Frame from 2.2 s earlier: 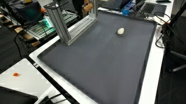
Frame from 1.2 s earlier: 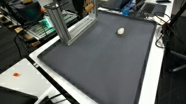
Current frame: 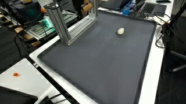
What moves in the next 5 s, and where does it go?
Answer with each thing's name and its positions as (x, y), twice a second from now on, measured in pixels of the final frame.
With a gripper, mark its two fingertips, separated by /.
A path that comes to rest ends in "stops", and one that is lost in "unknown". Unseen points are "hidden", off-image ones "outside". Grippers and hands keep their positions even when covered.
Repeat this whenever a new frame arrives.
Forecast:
wooden roller: (87, 5) (87, 5) (87, 5) (87, 5) (86, 5) (86, 5) (87, 5) (87, 5) (87, 4) (91, 2) (99, 2)

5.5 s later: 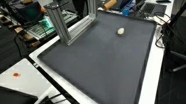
wooden roller: (110, 1) (116, 8) (118, 9) (120, 12) (121, 17) (122, 23) (123, 25) (122, 25) (122, 26) (121, 25) (120, 25)
robot gripper: outside outside outside (117, 1)/(126, 0) (118, 5)/(127, 4) (120, 11)/(129, 10) (120, 13)/(130, 12) (120, 14)/(129, 13) (119, 15)/(129, 14) (119, 15)/(128, 14) (118, 14)/(127, 14)

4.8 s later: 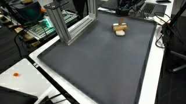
wooden roller: (120, 25) (120, 25) (121, 25) (123, 27) (125, 29) (127, 29) (127, 27) (124, 27) (121, 28) (119, 29) (121, 29)
robot gripper: (118, 14)/(127, 13) (118, 15)/(127, 14) (119, 15)/(128, 14) (121, 16)/(130, 15) (122, 17)/(132, 16) (124, 17)/(134, 15) (125, 15)/(133, 12) (124, 15)/(128, 12) (122, 17)/(125, 13) stops

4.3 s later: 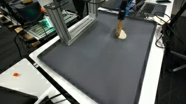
wooden roller: (119, 29) (121, 29) (122, 29) (123, 29) (124, 29) (125, 30) (126, 30) (126, 30) (124, 29) (122, 29) (121, 29)
robot gripper: (121, 18)/(123, 14) (122, 18)/(124, 14) (123, 18)/(125, 14) (123, 18)/(125, 15) (123, 18)/(127, 15) (123, 19)/(128, 15) (123, 19)/(128, 15) (123, 19)/(128, 15) (122, 18)/(127, 15) (120, 18)/(125, 14) (119, 18)/(124, 14)

